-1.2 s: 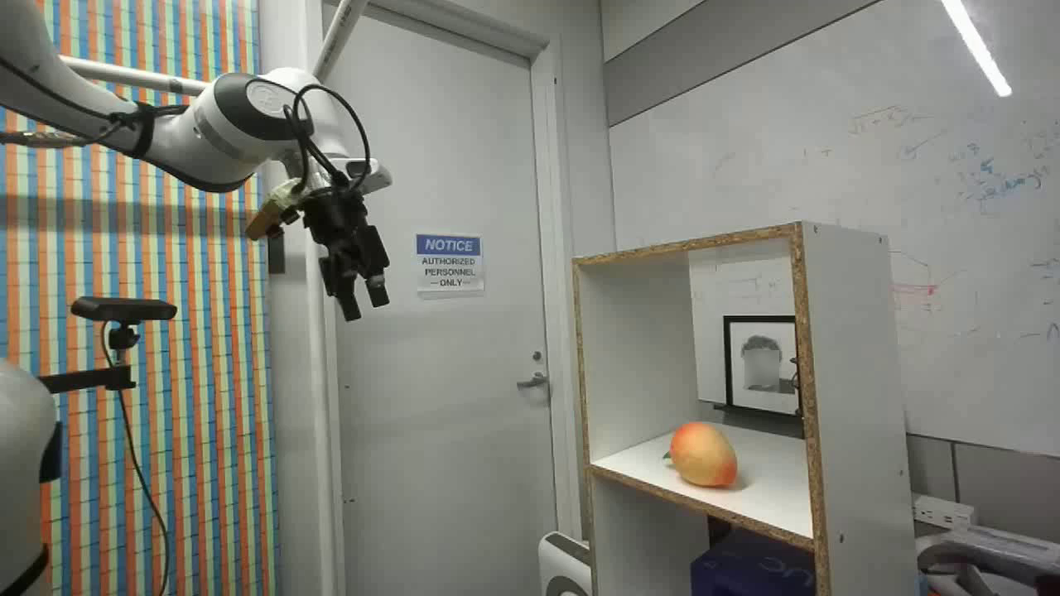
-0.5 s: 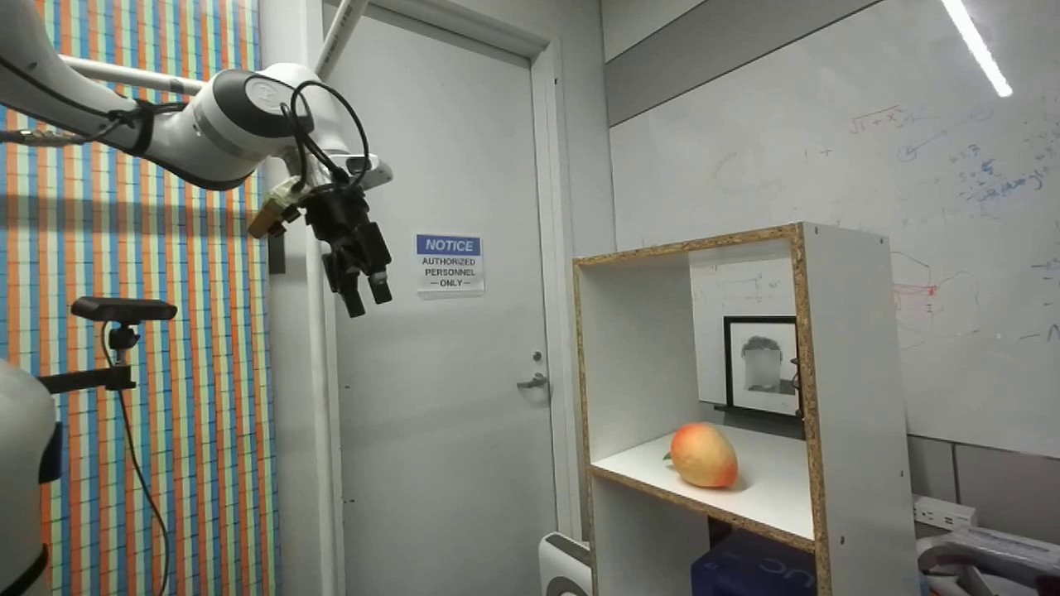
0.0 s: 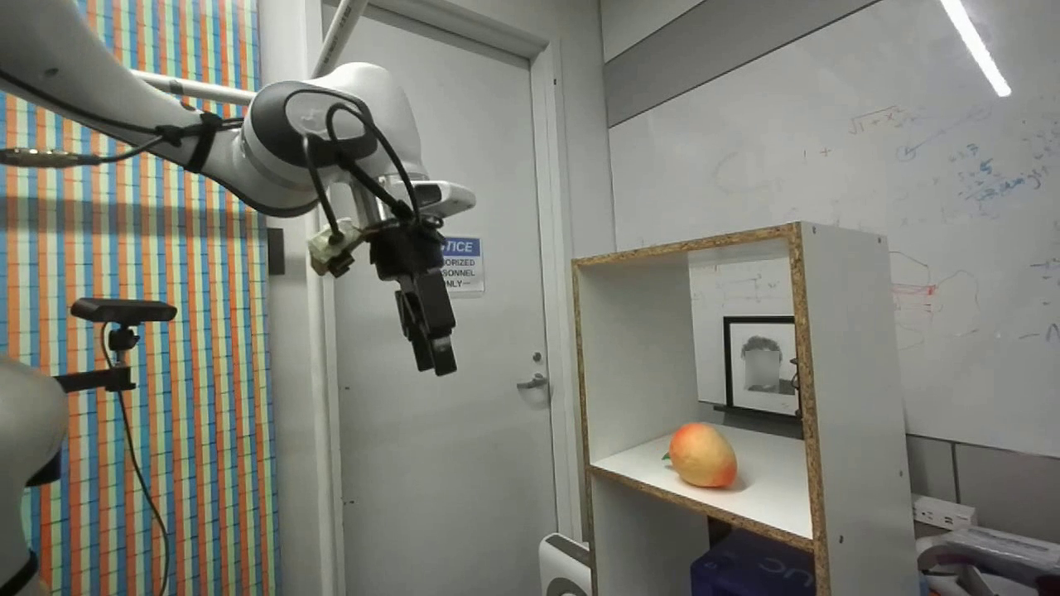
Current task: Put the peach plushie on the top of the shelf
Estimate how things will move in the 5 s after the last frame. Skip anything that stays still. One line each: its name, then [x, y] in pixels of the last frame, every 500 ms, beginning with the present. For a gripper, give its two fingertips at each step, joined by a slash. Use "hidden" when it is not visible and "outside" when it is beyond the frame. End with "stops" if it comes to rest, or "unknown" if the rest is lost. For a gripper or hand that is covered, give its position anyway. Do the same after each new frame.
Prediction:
orange peach plushie: [704, 455] [704, 455] [704, 455] [704, 455] [701, 454] [693, 449] [683, 440] [660, 420] [581, 350] [598, 230] [669, 195]
gripper: [447, 372]/[429, 369] [562, 445]/[540, 417] [662, 457]/[630, 426] [713, 438]/[679, 411] [723, 436]/[690, 411] [708, 456]/[677, 429] [711, 455]/[686, 433] [667, 445]/[648, 420] [565, 386]/[551, 374] [607, 211]/[586, 223] [686, 181]/[664, 189]

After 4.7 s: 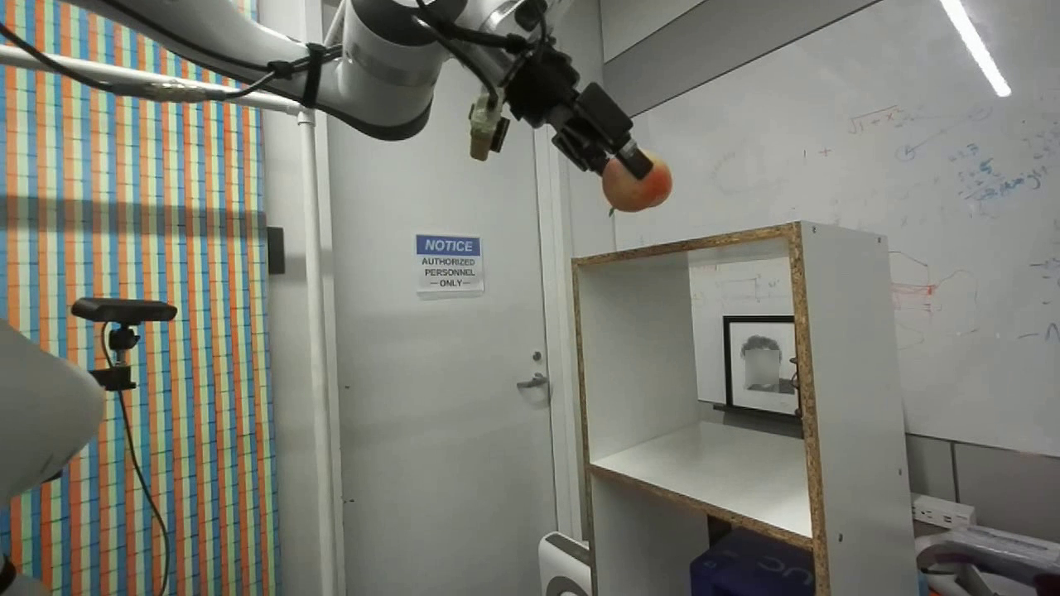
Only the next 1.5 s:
orange peach plushie: [636, 180] [695, 206] [704, 225] [709, 222]
gripper: [647, 174]/[626, 185] [708, 204]/[685, 209] [705, 206]/[678, 210] [592, 211]/[567, 212]

